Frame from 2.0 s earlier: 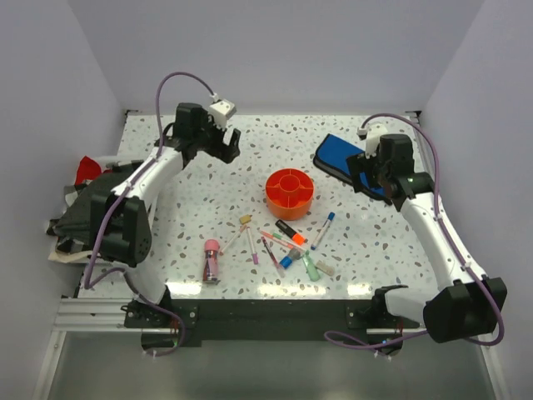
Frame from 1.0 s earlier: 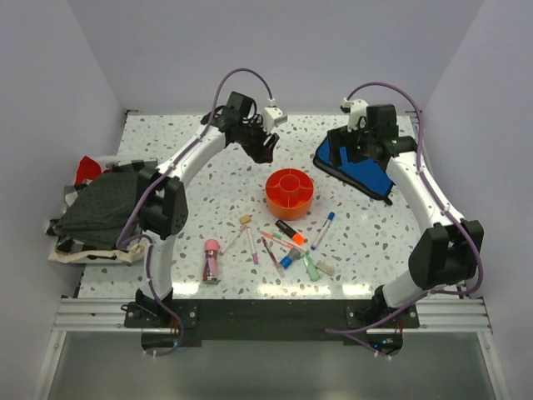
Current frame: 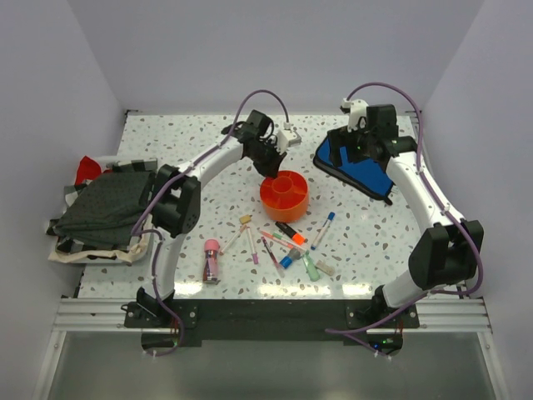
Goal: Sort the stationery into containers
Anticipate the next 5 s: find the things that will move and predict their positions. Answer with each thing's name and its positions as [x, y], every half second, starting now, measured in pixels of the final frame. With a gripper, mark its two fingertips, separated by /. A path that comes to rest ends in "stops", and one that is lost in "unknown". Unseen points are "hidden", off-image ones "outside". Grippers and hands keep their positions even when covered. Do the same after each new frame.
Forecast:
round orange organizer: [284, 195] [280, 187] [275, 169] [273, 163] stops
robot's left gripper: [277, 177]/[277, 177] [266, 161]/[266, 161] [258, 142]/[263, 147] [253, 127]/[267, 141] [200, 139]/[223, 145] [190, 150]/[214, 155] [186, 154]/[210, 158] [201, 157]/[222, 169] [270, 197]/[267, 220] [297, 222]/[290, 238] [295, 228]/[290, 238]
robot's right gripper: [330, 158]/[355, 149] [330, 160]/[355, 151] [330, 160]/[355, 151] [330, 164]/[354, 155] [299, 216]/[312, 200] [290, 227]/[301, 214] [280, 235]/[290, 223] [281, 234]/[293, 221] [317, 188]/[337, 180] [344, 187]/[366, 183] [347, 191]/[369, 189]

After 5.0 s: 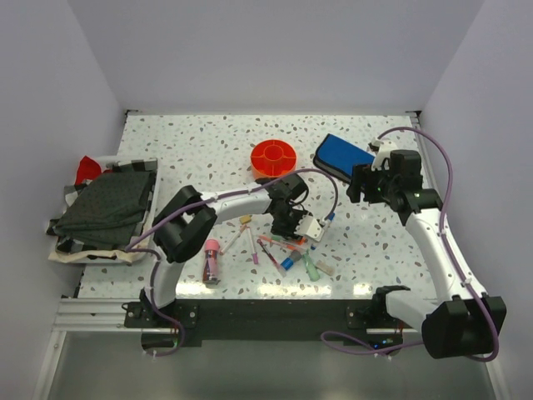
orange and black highlighter: [291, 232] [292, 233] [278, 165] [273, 116] [269, 125] [267, 138] [268, 145] stops
robot's left gripper: [295, 228]/[289, 239] [294, 228]/[291, 233] [293, 150]/[293, 157] [274, 113]/[276, 119] [267, 120]/[270, 125] [267, 134]/[269, 139] [262, 130]/[269, 139] [243, 88]/[255, 104] [225, 103]/[238, 119] [220, 102]/[233, 118] [220, 104]/[234, 120]
robot's right gripper: [348, 191]/[369, 189] [348, 192]/[369, 190] [347, 175]/[368, 174] [348, 172]/[369, 171] [349, 172]/[370, 171] [348, 174]/[369, 172] [346, 174]/[367, 173] [338, 201]/[357, 207] [323, 209]/[334, 214] [327, 216]/[336, 220] [329, 215]/[329, 216]

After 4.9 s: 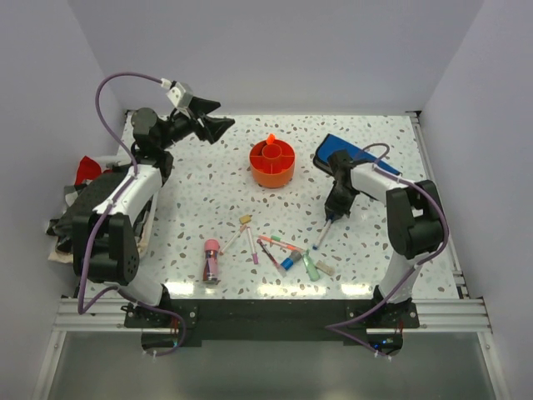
blue-capped white marker: [324, 231] [306, 169] [281, 135] [263, 117] [262, 135] [263, 138] stops
robot's left gripper: [220, 104]/[234, 119] [215, 117]/[231, 132] [199, 133]/[222, 145] [200, 143]/[222, 154] [201, 145]/[223, 155] [196, 145]/[219, 154] [201, 158]/[222, 171] [194, 165]/[215, 180] [172, 162]/[194, 176] stops
robot's right gripper: [330, 220]/[330, 220] [318, 152]/[320, 152] [277, 120]/[278, 119] [261, 103]/[262, 102] [259, 119]/[261, 119] [259, 126]/[269, 123] [261, 144]/[274, 133] [266, 232]/[262, 214] [264, 244]/[253, 239] [256, 251]/[246, 249] [256, 249]/[247, 247]

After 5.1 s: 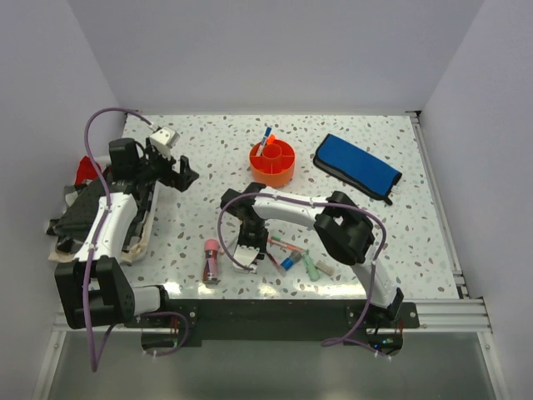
pink-capped white marker: hidden hidden hidden [229, 188] [246, 111] [244, 123] [246, 131] [248, 138] [251, 144] [254, 150] [254, 150]
robot's left gripper: [176, 161]/[198, 174] [177, 156]/[199, 169] [176, 155]/[198, 168] [173, 141]/[196, 154] [179, 137]/[200, 148] [194, 123]/[212, 134] [223, 121]/[238, 133] [223, 121]/[238, 132] [219, 118]/[235, 129] [211, 130]/[228, 142] [232, 194]/[243, 205]
robot's right gripper: [258, 249]/[249, 247] [256, 248]/[251, 248] [250, 246]/[250, 246] [219, 190]/[219, 190] [242, 108]/[242, 108] [243, 119]/[243, 119] [245, 128]/[245, 128] [246, 135]/[246, 135] [248, 143]/[251, 140] [255, 127]/[260, 122] [291, 129]/[306, 121]

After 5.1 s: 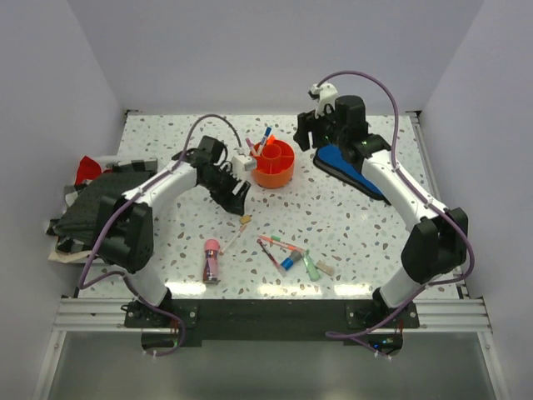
peach-capped white marker: [233, 239] [233, 239] [236, 241] [236, 242] [247, 190] [259, 128] [262, 121] [259, 131] [259, 143] stops
robot's left gripper: [232, 202]/[244, 214] [232, 230]/[243, 241] [242, 235]/[247, 240] [246, 237]/[246, 237] [280, 168]/[280, 168] [264, 109]/[265, 109] [264, 109]/[265, 109] [262, 120]/[262, 120] [257, 127]/[262, 132] [247, 115]/[256, 124] [220, 125]/[236, 137]
robot's right gripper: [295, 137]/[313, 129] [315, 144]/[335, 139] [320, 149]/[339, 144] [322, 150]/[340, 145] [330, 148]/[347, 144] [329, 149]/[346, 144] [330, 149]/[347, 144] [329, 149]/[346, 144] [328, 151]/[344, 146] [326, 151]/[342, 145] [299, 197]/[308, 185]

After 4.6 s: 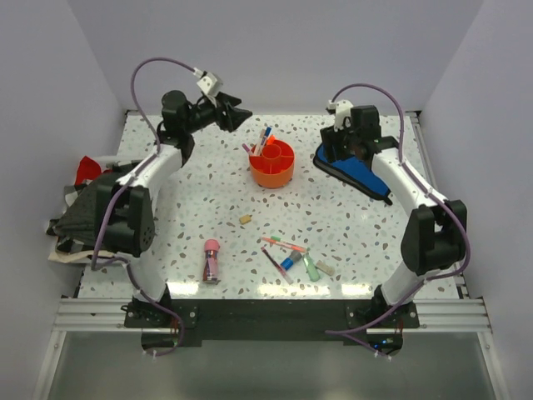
green-capped white marker: [288, 244] [288, 244] [288, 244] [288, 244] [288, 244] [282, 219] [260, 142] [252, 121] [252, 127] [253, 135] hidden
robot's left gripper: [242, 101]/[252, 112] [215, 148]/[232, 159] [191, 158]/[210, 164] [187, 157]/[207, 163] [187, 155]/[207, 161] [187, 149]/[207, 155] [199, 146]/[215, 152] [206, 119]/[221, 127] [215, 112]/[230, 122] [212, 105]/[228, 117] [212, 102]/[227, 114]
robot's right gripper: [323, 154]/[338, 148] [297, 208]/[302, 199] [279, 233]/[282, 225] [280, 240]/[282, 231] [284, 243]/[286, 235] [273, 215]/[273, 215] [266, 114]/[266, 114] [251, 119]/[251, 118] [250, 120]/[250, 119] [251, 128]/[251, 128] [253, 136]/[256, 133]

